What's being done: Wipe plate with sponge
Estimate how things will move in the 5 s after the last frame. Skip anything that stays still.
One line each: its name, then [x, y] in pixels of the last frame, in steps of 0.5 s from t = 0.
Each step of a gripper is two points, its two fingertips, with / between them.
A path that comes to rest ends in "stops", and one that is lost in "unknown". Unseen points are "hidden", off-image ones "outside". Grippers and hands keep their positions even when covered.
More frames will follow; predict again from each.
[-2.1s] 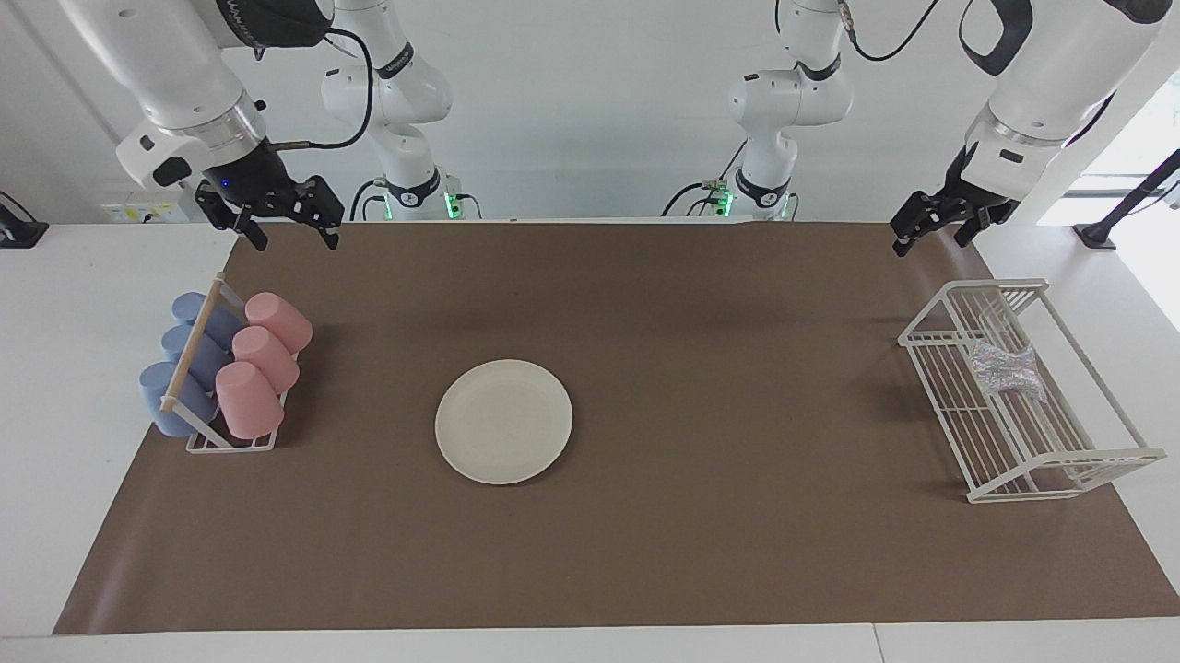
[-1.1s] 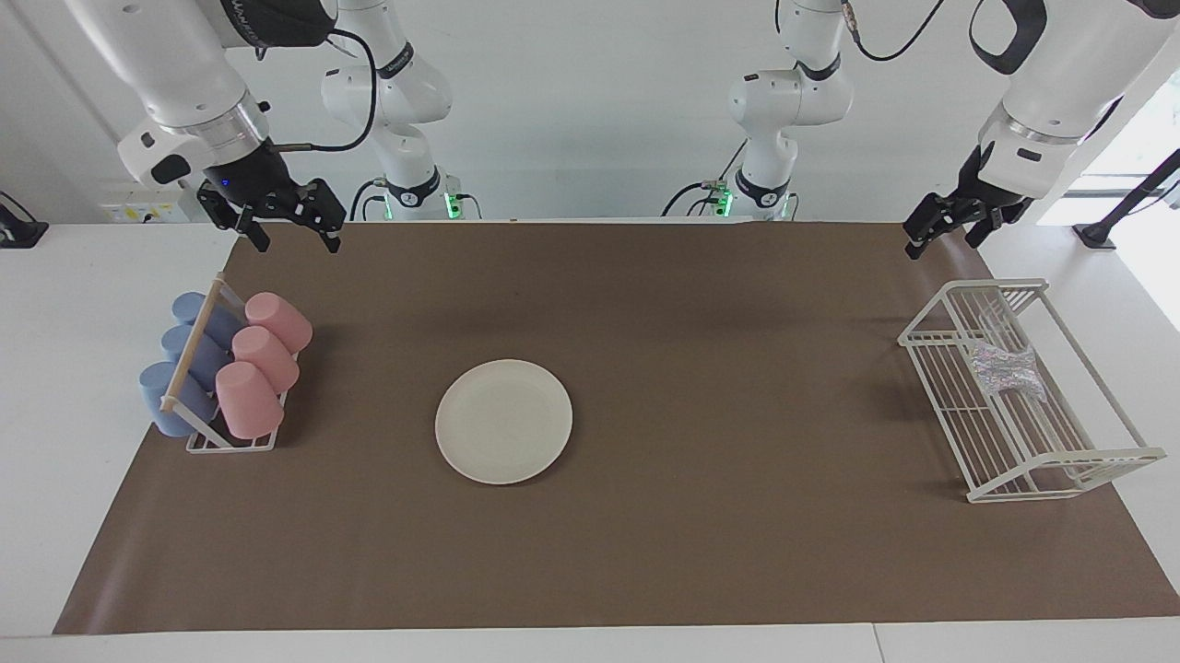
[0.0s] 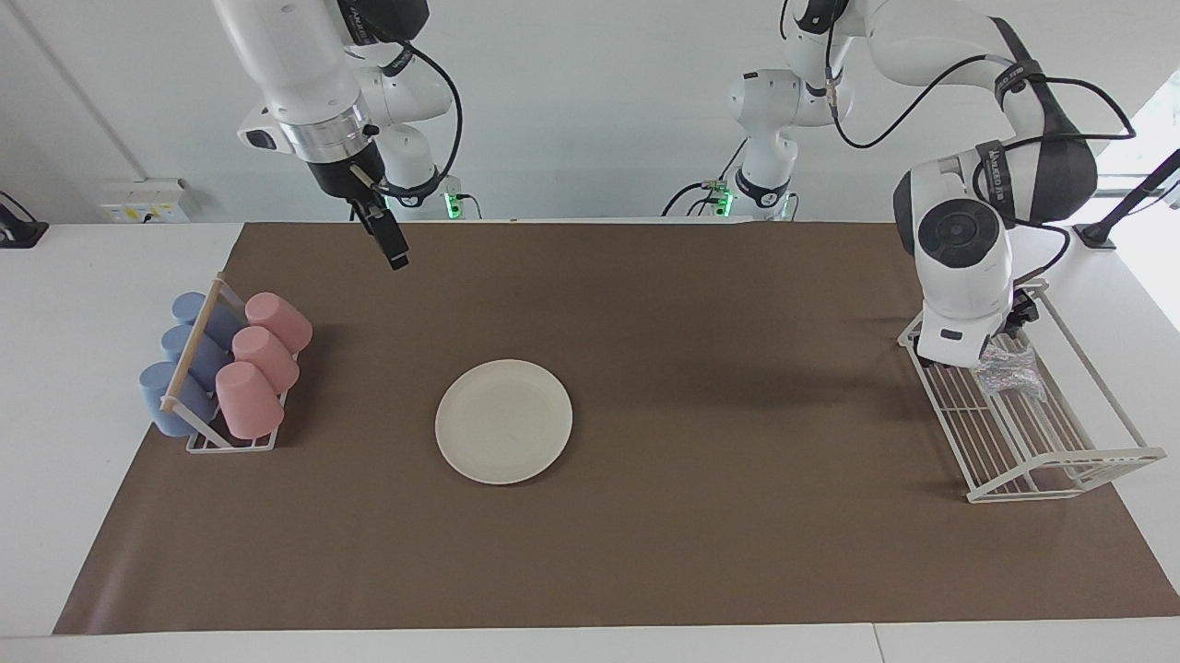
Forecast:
silver mesh sponge: [1005, 370] [1005, 370] [1009, 371] [1010, 371] [952, 323] [879, 291] [820, 269] [754, 248] [688, 227] [663, 223] [660, 223]
robot's left gripper: [949, 361]/[1010, 333] [957, 386]/[1016, 360] [988, 377]/[1002, 370] [1001, 368]/[1003, 367] [953, 319]/[956, 317] [905, 280]/[906, 279] [828, 262]/[829, 262] [753, 229]/[753, 230] [708, 219]/[707, 220] [676, 216]/[676, 217] [680, 216]/[680, 217]
robot's right gripper: [376, 225]/[402, 266] [427, 221]/[436, 265] [424, 220]/[431, 265] [461, 213]/[467, 255] [521, 193]/[529, 237] [576, 196]/[590, 240] [569, 180]/[583, 223] [582, 186]/[596, 228] [605, 180]/[615, 222] [656, 184]/[664, 222] [642, 188]/[653, 226]

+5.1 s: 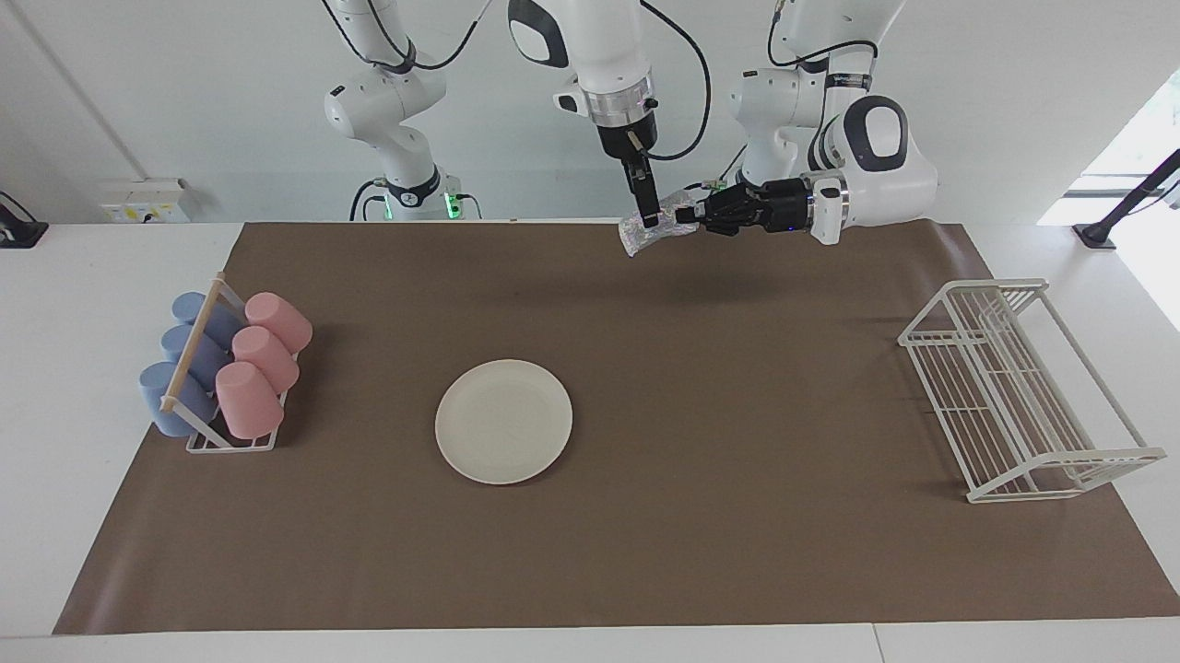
silver mesh sponge: [660, 223] [660, 223] [662, 222] [664, 221] [649, 233] [591, 296] [538, 380] [504, 405] [496, 411] [519, 403] [486, 416]
robot's left gripper: [681, 217]/[680, 218] [681, 216]/[681, 217] [683, 217]/[683, 218] [683, 216]/[683, 217] [687, 203]/[687, 218] [726, 218]/[732, 237] [776, 249]/[795, 261] [819, 279]/[855, 283] [830, 281]/[871, 283] stops
robot's right gripper: [640, 189]/[652, 226] [642, 198]/[654, 234] [642, 206]/[653, 232] [652, 222]/[653, 224] [648, 224]/[650, 226] [555, 316]/[557, 317] [526, 385]/[528, 387] [473, 421]/[475, 423] [496, 415]/[497, 417] [522, 407]/[523, 409] [464, 428]/[465, 429]

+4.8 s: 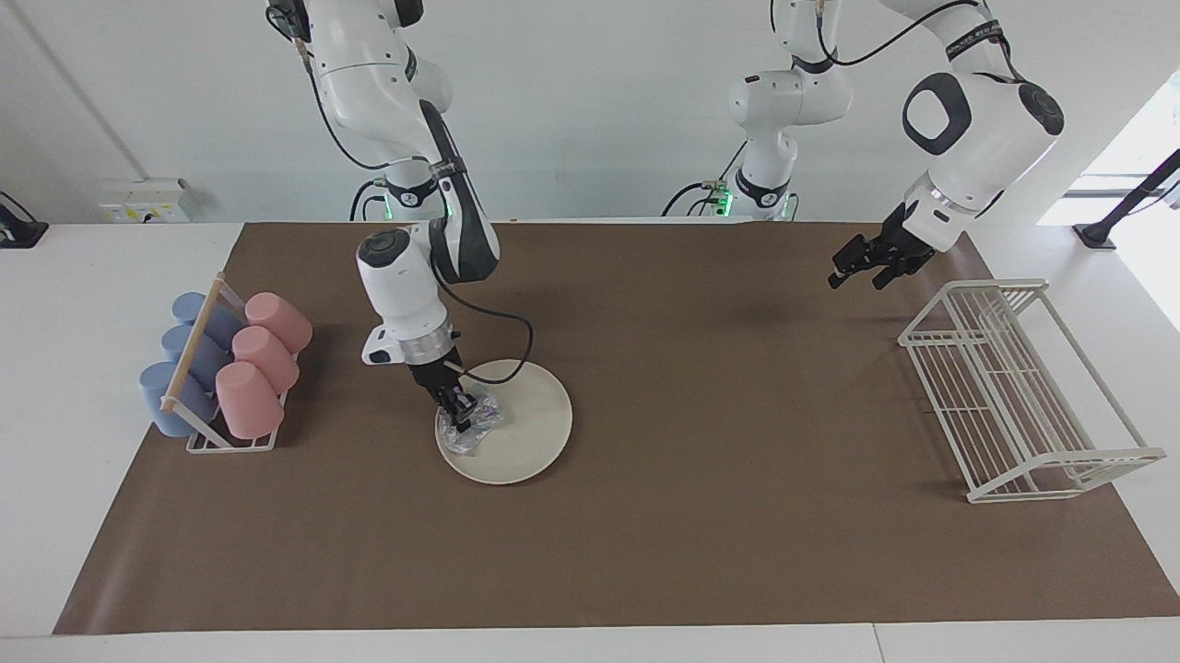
silver mesh sponge: [470, 420] [514, 407] [545, 370] [575, 333] [568, 233] [649, 239] [655, 245] [655, 248] [655, 253] [664, 258] [719, 271]
robot's left gripper: [835, 284]/[876, 285] [835, 285]/[876, 286] [836, 285]/[877, 286] [834, 285]/[873, 285] [790, 261]/[805, 272] [751, 214]/[755, 236] [671, 205]/[688, 237] [666, 215]/[675, 232] [668, 223]/[668, 225] [671, 225]/[672, 226] [724, 244]/[725, 246]
robot's right gripper: [461, 428]/[463, 430] [511, 413]/[512, 414] [543, 400]/[544, 402] [566, 339]/[567, 341] [558, 234]/[559, 236] [645, 239]/[646, 241] [644, 247]/[645, 250] [643, 248]/[644, 250] [642, 247]/[644, 252] [516, 231]/[546, 262] [360, 234]/[420, 253]

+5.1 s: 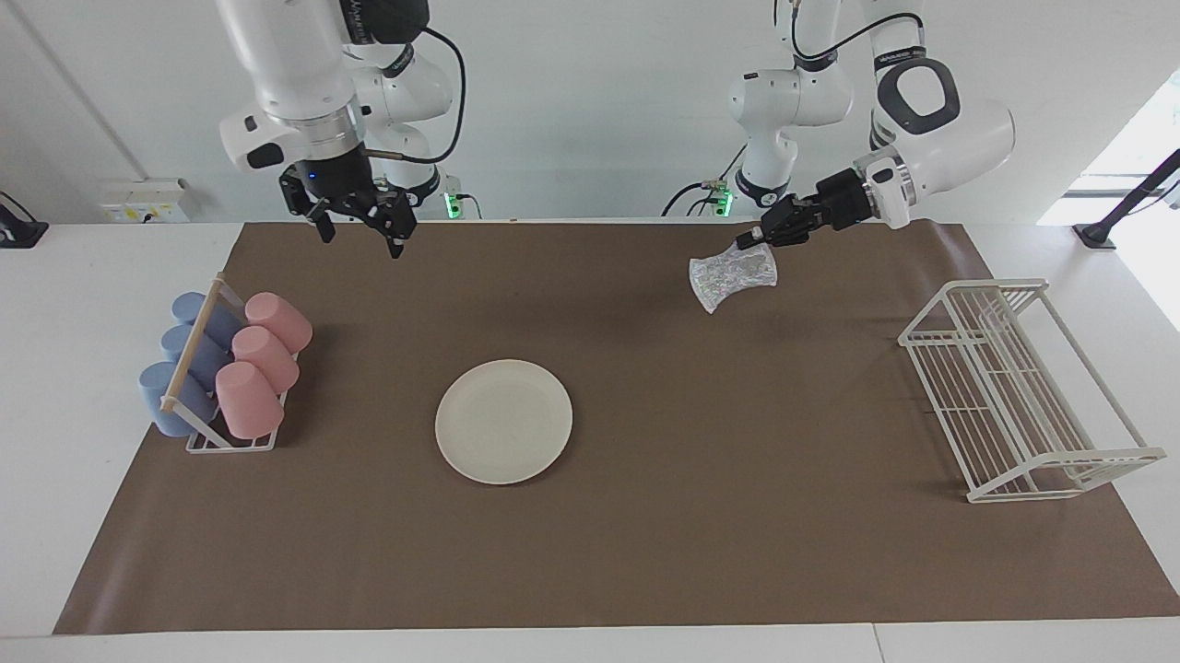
silver mesh sponge: [732, 274] [785, 272] [845, 287] [927, 295] [1009, 283] [1029, 302] [1018, 334] [1003, 339] [996, 350] stops
robot's left gripper: [739, 244]/[740, 245] [788, 241]/[789, 242] [852, 258]/[854, 258] [924, 260]/[927, 260] [1000, 246]/[1005, 245] [1032, 275]/[1036, 273] [995, 309]/[998, 307] [982, 312]/[987, 309] [955, 327]/[1003, 297] [933, 327]/[985, 292] [934, 273]/[986, 242]
robot's right gripper: [334, 239]/[397, 254] [279, 245]/[348, 247] [253, 235]/[320, 240] stops

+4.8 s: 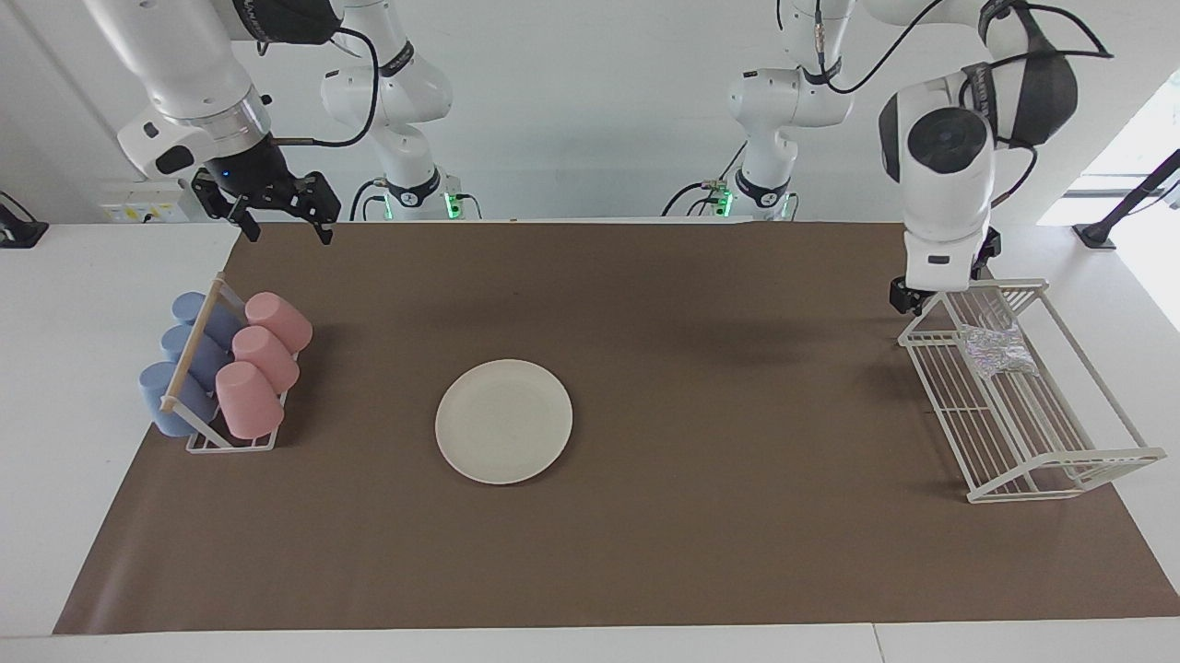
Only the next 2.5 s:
robot's left gripper: [919, 309]/[972, 275] [933, 237]/[987, 213] [914, 211]/[968, 200] [910, 249]/[965, 238] [895, 251]/[950, 240] [900, 236]/[955, 227]

